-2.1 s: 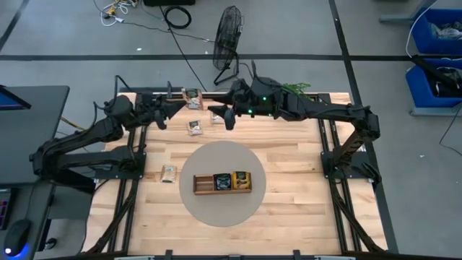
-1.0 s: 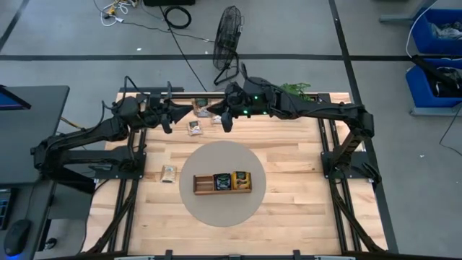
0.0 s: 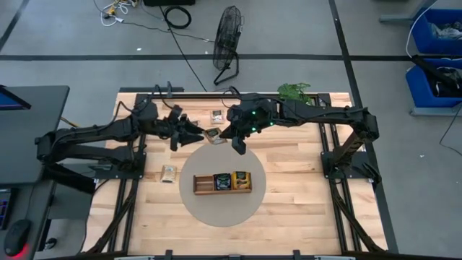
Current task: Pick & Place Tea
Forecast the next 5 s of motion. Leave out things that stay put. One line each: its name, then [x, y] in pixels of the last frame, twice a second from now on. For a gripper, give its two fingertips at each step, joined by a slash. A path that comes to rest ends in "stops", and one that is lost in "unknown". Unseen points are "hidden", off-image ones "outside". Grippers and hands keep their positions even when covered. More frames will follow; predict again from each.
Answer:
beige and green tea bag: [215, 136] [215, 142] [211, 143] [205, 151] [205, 161] [204, 172] [205, 180] stops
robot's left gripper: [205, 131]/[204, 137] [209, 136]/[208, 141] [210, 138]/[210, 138] [201, 148]/[201, 148] [196, 161]/[196, 161] [200, 173]/[200, 173] [206, 177]/[206, 177] [206, 177]/[206, 178] [205, 174]/[207, 179] [205, 160]/[207, 165] [198, 140]/[200, 144]
robot's right gripper: [220, 137]/[220, 137] [218, 142]/[218, 142] [218, 141]/[218, 141] [218, 135]/[219, 127] [220, 123]/[223, 112] [223, 122]/[225, 111] [223, 123]/[226, 112] [224, 124]/[226, 114] [225, 126]/[227, 116] [222, 125]/[223, 115] [246, 135]/[249, 129]

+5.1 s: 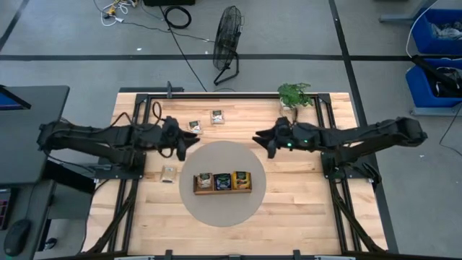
beige and green tea bag: [194, 128] [194, 128] [194, 128] [194, 128] [194, 128] [195, 128] [198, 128] [203, 127] [209, 122] [220, 121] [230, 125]
robot's left gripper: [197, 135]/[200, 139] [185, 117]/[189, 116] [185, 112]/[189, 111] [186, 121]/[190, 120] [184, 123]/[189, 122] [188, 124]/[192, 124] [193, 126]/[193, 126] [199, 121]/[199, 121] [204, 117]/[204, 117] [212, 117]/[212, 117] [222, 120]/[222, 120]

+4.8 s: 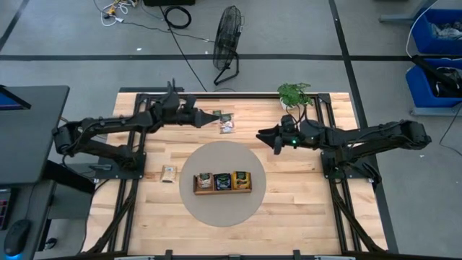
beige and green tea bag: [227, 123] [235, 127] [236, 123] [236, 128] [236, 139] [238, 142] [239, 142] [239, 142] [235, 145] [223, 154] [212, 162]
robot's left gripper: [219, 118]/[219, 118] [226, 120]/[226, 120] [228, 118]/[228, 118] [228, 121]/[228, 121] [224, 125]/[224, 126] [225, 126]/[224, 131] [231, 132]/[230, 137] [235, 140]/[235, 143] [234, 142]/[234, 142] [220, 145]/[220, 145] [209, 159]/[209, 159]
robot's right gripper: [256, 135]/[258, 131] [253, 129]/[253, 126] [237, 134]/[239, 129] [238, 133]/[238, 133] [240, 143]/[240, 143] [242, 147]/[242, 147] [242, 147]/[242, 147] [242, 145]/[242, 145] [242, 147]/[242, 146] [247, 141]/[248, 135] [255, 131]/[258, 125]

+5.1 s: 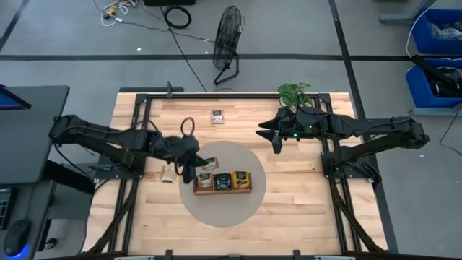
beige and green tea bag: [210, 164] [204, 177] stops
robot's left gripper: [207, 163]/[207, 163] [199, 175]/[199, 175] [199, 177]/[199, 177] [202, 179]/[202, 179] [202, 179]/[203, 181] [204, 174]/[205, 178] [206, 154]/[208, 158] [204, 125]/[207, 126] [204, 109]/[210, 107] [214, 103]/[222, 101] [213, 107]/[221, 108]

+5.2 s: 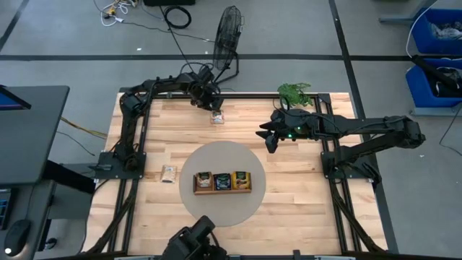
beige and green tea bag: [217, 117] [216, 116] [218, 122] [219, 123] [218, 124] [218, 124] [217, 123] [217, 123] [220, 121] [230, 117] [238, 118]
robot's left gripper: [212, 110]/[220, 111] [209, 113]/[216, 116] [214, 119]/[214, 119] [215, 114]/[216, 115] [213, 113]/[218, 119] [208, 118]/[214, 124] [211, 119]/[217, 125] [214, 124]/[214, 124] [218, 118]/[218, 118] [228, 113]/[228, 113] [234, 115]/[234, 115]

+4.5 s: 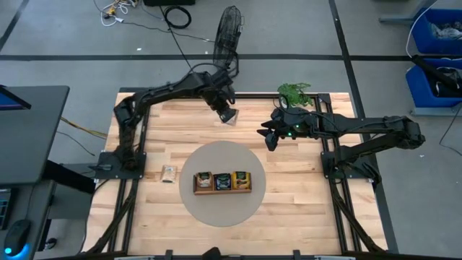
beige and green tea bag: [230, 117] [238, 118] [228, 137] [213, 162] [204, 176] [204, 178] stops
robot's left gripper: [228, 113]/[228, 113] [234, 115]/[234, 115] [224, 132]/[224, 132] [209, 156]/[210, 157] [199, 170]/[199, 170] [198, 172]/[198, 172] [200, 174]/[200, 175] [200, 174]/[201, 175] [198, 174]/[201, 180] [183, 169]/[187, 176] [168, 174]/[169, 180]

